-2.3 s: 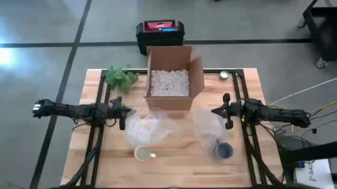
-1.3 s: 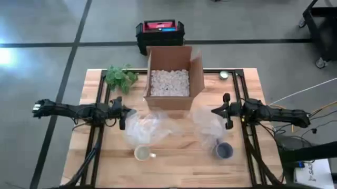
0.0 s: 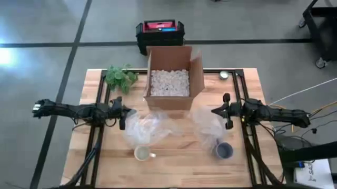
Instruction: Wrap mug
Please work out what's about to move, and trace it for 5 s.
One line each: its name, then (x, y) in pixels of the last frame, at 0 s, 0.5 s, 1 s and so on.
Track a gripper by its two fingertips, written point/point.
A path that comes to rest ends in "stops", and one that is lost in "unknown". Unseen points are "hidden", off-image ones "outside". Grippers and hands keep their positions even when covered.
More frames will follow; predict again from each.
clear bubble wrap sheet: (208, 129) (209, 128) (210, 128) (210, 128) (210, 128) (210, 128) (195, 130) (185, 133) (180, 135) (173, 132) (170, 129)
clear bubble wrap sheet: (150, 129) (148, 129) (141, 131) (138, 131) (137, 131) stops
left gripper: (136, 110)/(136, 112) (136, 106)/(136, 108) (137, 102)/(137, 103) (140, 103)/(140, 104) (141, 105)/(141, 107) (142, 107)/(142, 108) (141, 106)/(141, 108) (141, 106)/(141, 109) (142, 106)/(142, 111) (143, 106)/(143, 112) (142, 113)/(144, 119)
right gripper: (211, 110)/(211, 112) (218, 98)/(217, 99) (222, 98)/(221, 99) (213, 120)/(212, 123) (204, 121)/(204, 129) (197, 124)/(199, 132) (192, 123)/(192, 127) (188, 124)/(188, 126) (183, 125)/(183, 127) (178, 117)/(178, 120) (180, 115)/(180, 117)

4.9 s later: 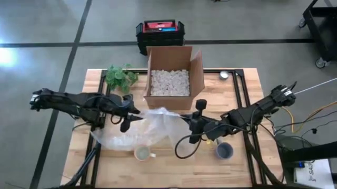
clear bubble wrap sheet: (170, 129) (170, 128) (173, 125) (172, 128) (171, 127) (170, 130) (169, 133) (167, 135) (166, 135) (166, 131) (168, 130)
left gripper: (141, 112)/(143, 119) (148, 117)/(148, 122) (150, 107)/(152, 111) (154, 106)/(151, 112) (150, 110)/(150, 114) (143, 115)/(144, 118) (137, 120)/(138, 122) (136, 123)/(137, 125) (137, 121)/(138, 123) (136, 110)/(137, 111) (138, 115)/(138, 116)
right gripper: (180, 115)/(180, 117) (180, 114)/(180, 116) (180, 113)/(180, 115) (180, 115)/(180, 118) (189, 113)/(188, 115) (195, 113)/(194, 119) (200, 113)/(198, 122) (200, 112)/(198, 121) (200, 120)/(200, 129) (201, 126)/(202, 134) (201, 132)/(202, 140)

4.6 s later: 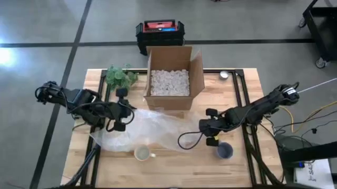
clear bubble wrap sheet: (166, 130) (168, 129) (170, 129) (170, 127) (168, 125) (170, 126) (171, 126) stops
left gripper: (136, 108)/(136, 109) (139, 116)/(139, 118) (142, 125)/(142, 127) (140, 130)/(140, 131) (135, 129)/(135, 131) stops
right gripper: (202, 128)/(202, 135) (201, 134)/(201, 141) (200, 140)/(201, 147) (196, 138)/(197, 145) (190, 128)/(192, 133) (191, 133)/(193, 138) (192, 137)/(193, 142) (192, 140)/(194, 145) (193, 140)/(195, 144) (195, 135)/(197, 139) (196, 133)/(197, 137)

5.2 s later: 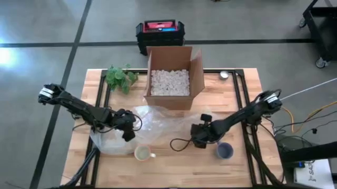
clear bubble wrap sheet: (173, 127) (173, 127) (173, 127) (174, 128) (174, 128) (174, 128) (174, 128) (174, 128) (174, 128) (180, 128) (186, 129)
blue-gray mug: (223, 150) (223, 150) (223, 150) (225, 151) (225, 151) (225, 151) (225, 151) (221, 146) (203, 135) (216, 138) (209, 136)
left gripper: (133, 127)/(133, 129) (133, 127)/(133, 129) (133, 127)/(133, 129) (135, 128)/(135, 130) (143, 123)/(143, 125) (145, 123)/(145, 125) (147, 122)/(147, 125) (147, 122)/(147, 125) (149, 122)/(149, 125) (150, 123)/(150, 126) (153, 125)/(154, 128)
right gripper: (194, 135)/(196, 139) (194, 140)/(196, 144) (196, 136)/(197, 140) (200, 137)/(202, 141) (211, 127)/(212, 132) (213, 139)/(217, 143) (216, 151)/(221, 153) (213, 147)/(216, 148) (196, 137)/(200, 138) (209, 140)/(212, 141) (202, 138)/(205, 139)

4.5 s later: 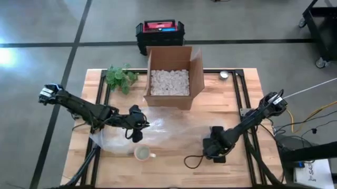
clear bubble wrap sheet: (180, 128) (186, 129) (191, 129) (196, 130) (196, 131) (196, 132) (196, 132) (196, 132) (196, 132) (196, 132) (193, 131)
blue-gray mug: (216, 138) (209, 136) (202, 135) (198, 130) (195, 130) (192, 131) stops
left gripper: (150, 123)/(150, 126) (153, 125)/(154, 128) (157, 126)/(158, 129) (160, 127)/(161, 130) (161, 128)/(161, 131) (161, 129)/(162, 131) stops
right gripper: (209, 140)/(212, 141) (202, 138)/(205, 139) (195, 137)/(198, 138) (192, 133)/(196, 134) (189, 132)/(193, 134) (185, 133)/(191, 135) (215, 131)/(217, 138) (221, 134)/(225, 141) (221, 136)/(224, 141) (221, 137)/(223, 140) (218, 136)/(219, 138)

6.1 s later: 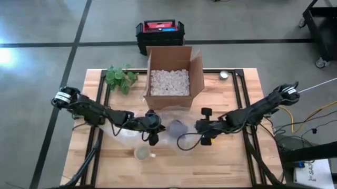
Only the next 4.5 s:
left gripper: (165, 127)/(165, 130) (172, 127)/(172, 129) (183, 129)/(183, 131) (190, 131)/(190, 134) (187, 130)/(187, 133) (185, 129)/(185, 133) (183, 130)/(183, 133) (181, 131)/(180, 135) (179, 132)/(177, 136) (178, 132)/(176, 137)
right gripper: (194, 125)/(194, 128) (193, 129)/(193, 131) (190, 133)/(190, 136) (194, 130)/(194, 132) (187, 129)/(187, 132) (180, 129)/(180, 131) (177, 129)/(177, 131) stops

